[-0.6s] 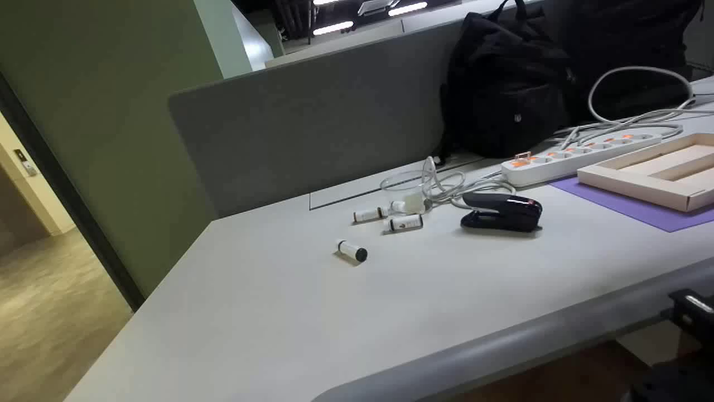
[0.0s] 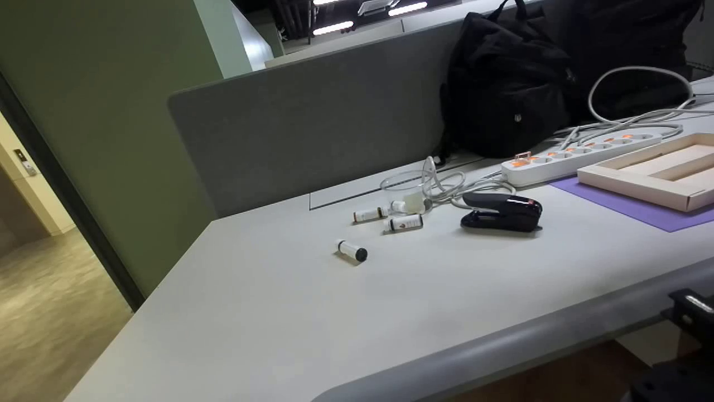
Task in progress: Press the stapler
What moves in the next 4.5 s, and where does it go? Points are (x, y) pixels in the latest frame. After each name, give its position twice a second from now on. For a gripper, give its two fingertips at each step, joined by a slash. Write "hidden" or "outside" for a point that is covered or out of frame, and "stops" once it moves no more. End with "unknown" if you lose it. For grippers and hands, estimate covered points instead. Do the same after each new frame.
black robot gripper: outside outside (548, 87)/(567, 84) (529, 126)/(542, 124) (499, 179)/(505, 179) (485, 192)/(492, 192) (475, 202)/(482, 202) (475, 204)/(482, 204) (478, 207)/(485, 207) (474, 167)/(480, 167)

